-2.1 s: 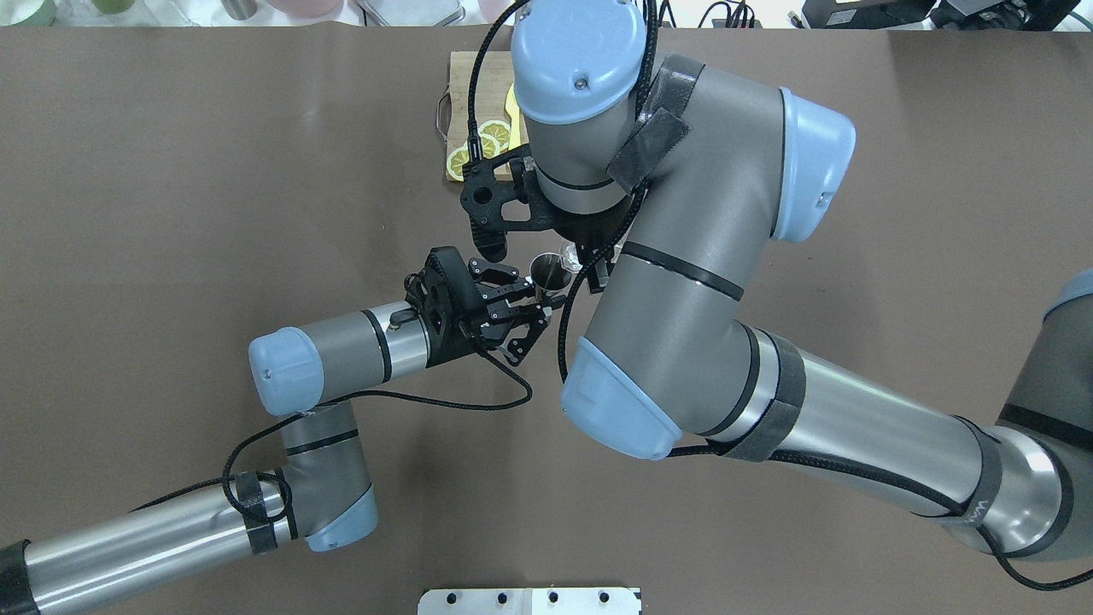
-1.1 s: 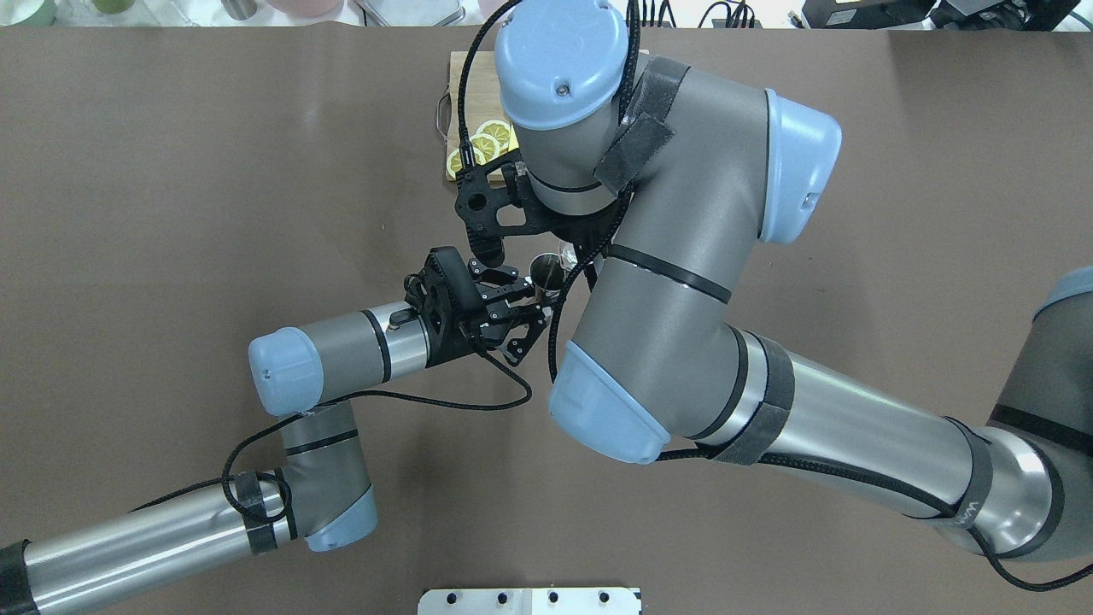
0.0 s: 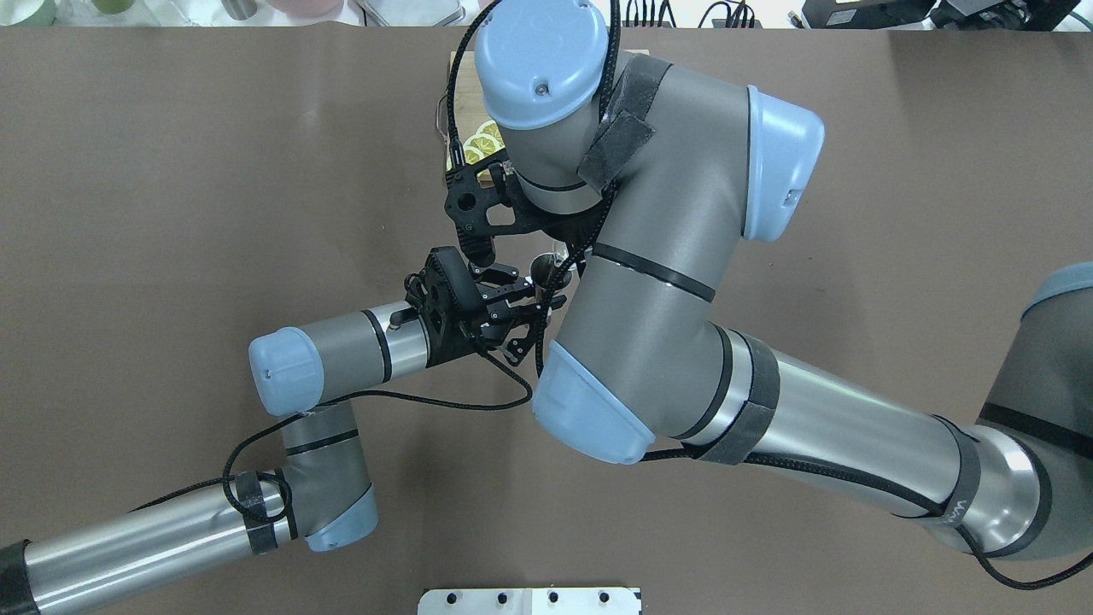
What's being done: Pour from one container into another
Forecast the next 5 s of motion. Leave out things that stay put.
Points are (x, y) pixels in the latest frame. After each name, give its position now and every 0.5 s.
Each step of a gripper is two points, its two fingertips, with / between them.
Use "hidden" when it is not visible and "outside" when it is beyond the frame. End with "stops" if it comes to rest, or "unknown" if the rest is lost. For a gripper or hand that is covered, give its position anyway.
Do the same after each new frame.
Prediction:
small clear glass cup: (565, 255) (565, 255) (565, 255) (565, 255) (564, 253) (565, 249) (582, 233) (607, 212) (632, 191) (692, 173) (774, 157)
robot's right gripper: (593, 276)/(581, 237) (593, 275)/(582, 236) (595, 273)/(584, 234) (595, 272)/(584, 233) (593, 271)/(582, 232) (591, 269)/(579, 230) (585, 269)/(574, 230) (587, 256)/(577, 216) (618, 231)/(609, 190) (696, 206)/(688, 164) (766, 186)/(759, 145)

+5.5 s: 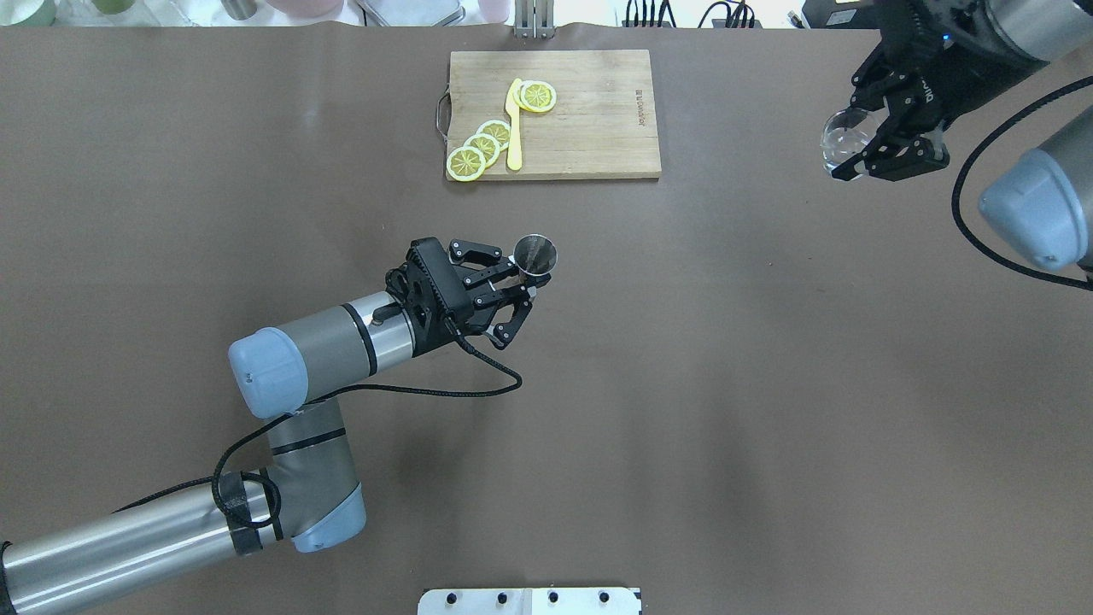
steel jigger: (535, 266) (516, 228) (469, 198) (459, 198) (451, 198) (439, 199) (422, 199) (385, 190) (327, 177) (298, 182) (283, 206)
small clear glass cup: (849, 142) (893, 134) (952, 161) (978, 173) (983, 184) (985, 181) (986, 174) (976, 177) (947, 189) (922, 213) (894, 231)
robot's left gripper: (543, 264)/(551, 277) (517, 221)/(526, 233) (469, 193)/(479, 204) (456, 193)/(467, 205) (451, 197)/(462, 208) (442, 194)/(454, 204) (425, 196)/(436, 206) (378, 188)/(391, 195) (331, 177)/(344, 181) (303, 182)/(317, 185) (284, 213)/(298, 215)
robot's right gripper: (835, 176)/(828, 137) (882, 162)/(876, 125) (941, 184)/(934, 149) (968, 202)/(963, 167) (972, 207)/(967, 172) (972, 206)/(970, 172) (971, 194)/(976, 161) (955, 192)/(965, 160) (927, 202)/(939, 172) (901, 226)/(913, 199) (863, 248)/(875, 222)

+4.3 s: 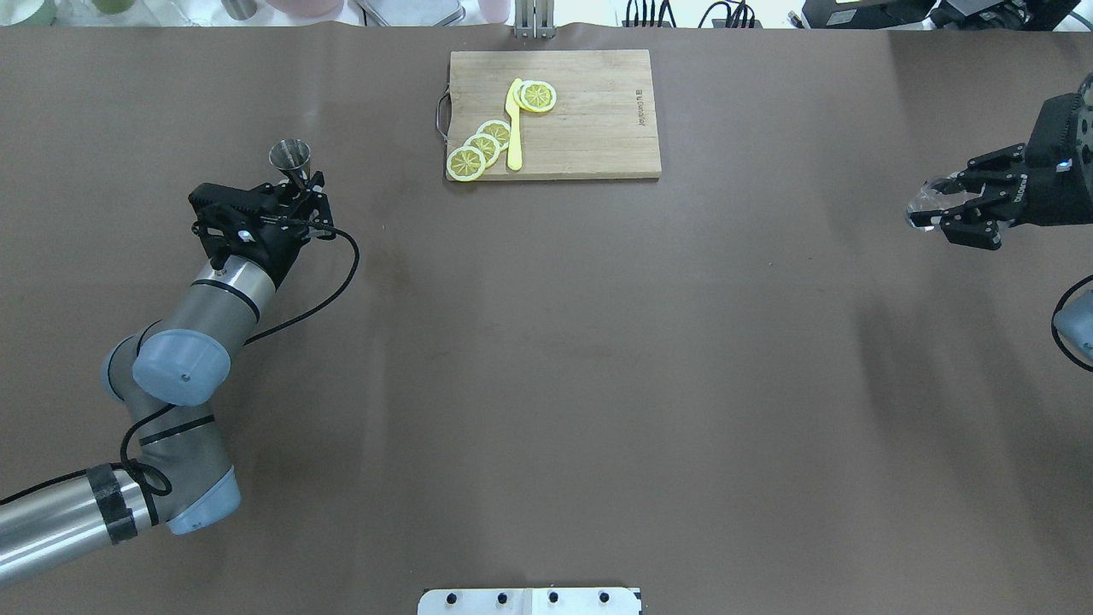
steel jigger: (301, 174) (293, 197) (254, 227) (210, 230) (205, 227) (199, 228) (185, 244) (164, 253) stops
small clear glass cup: (929, 208) (906, 222) (865, 253) (845, 266) (844, 268) (842, 269) (843, 271) (849, 282) (852, 291) stops
robot's left gripper: (309, 175)/(322, 178) (291, 207)/(305, 209) (259, 220)/(274, 222) (215, 224)/(230, 227) (209, 221)/(225, 222) (203, 220)/(219, 221) (187, 233)/(203, 233) (172, 241)/(188, 240) (170, 244)/(185, 242) stops
robot's right gripper: (911, 219)/(923, 191) (874, 240)/(886, 214) (848, 262)/(859, 236) (835, 270)/(845, 245) (831, 273)/(842, 248) (830, 273)/(840, 247) (832, 278)/(841, 250) (836, 290)/(842, 261) (841, 301)/(845, 271) stops

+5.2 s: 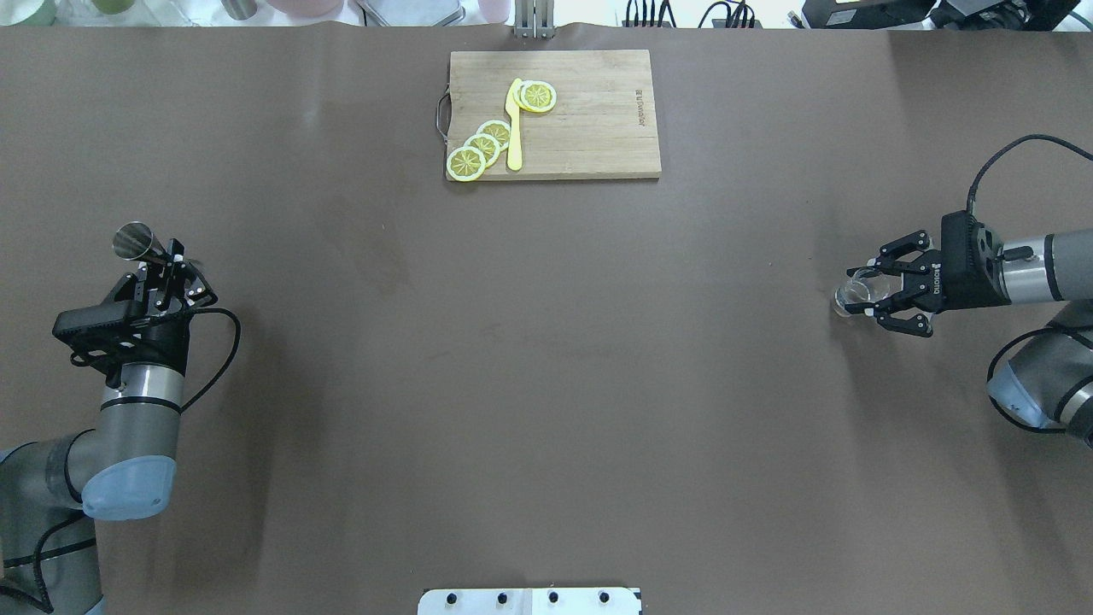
steel jigger: (157, 258) (172, 259) (183, 263) (193, 267) (201, 270) (204, 272) (209, 276) stops
robot's left gripper: (165, 244)/(180, 242) (179, 245)/(193, 242) (184, 245)/(199, 243) (200, 252)/(214, 250) (204, 255)/(218, 253) (207, 257)/(221, 255) (207, 259)/(225, 256) (204, 259)/(230, 255) (189, 275)/(253, 266) (185, 287)/(252, 279) (175, 310)/(244, 306)
robot's right gripper: (846, 307)/(847, 276) (847, 309)/(850, 271) (850, 311)/(854, 264) (867, 295)/(873, 239) (894, 253)/(903, 194) (917, 245)/(933, 186) (952, 221)/(985, 167) (1014, 204)/(1063, 157) outside outside outside

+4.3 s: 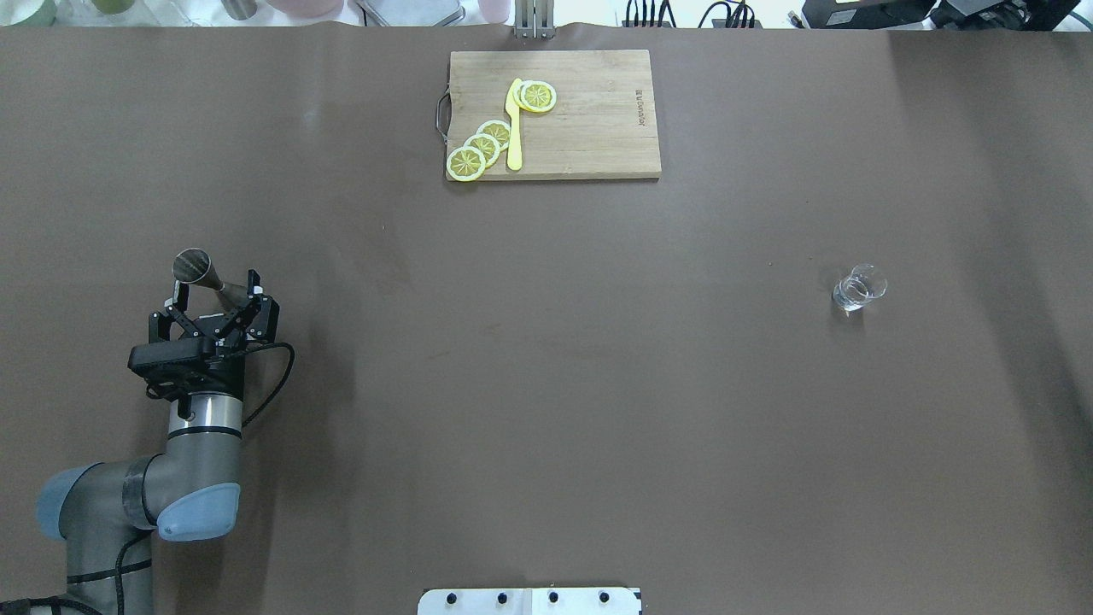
robot's left gripper: (188, 281)/(254, 273) (179, 306)/(247, 300) (150, 320)/(222, 318) (131, 314)/(208, 315) (172, 288)/(250, 301) (196, 203)/(274, 231) (190, 164)/(262, 203) (125, 163)/(188, 202) (22, 196)/(80, 221) outside outside

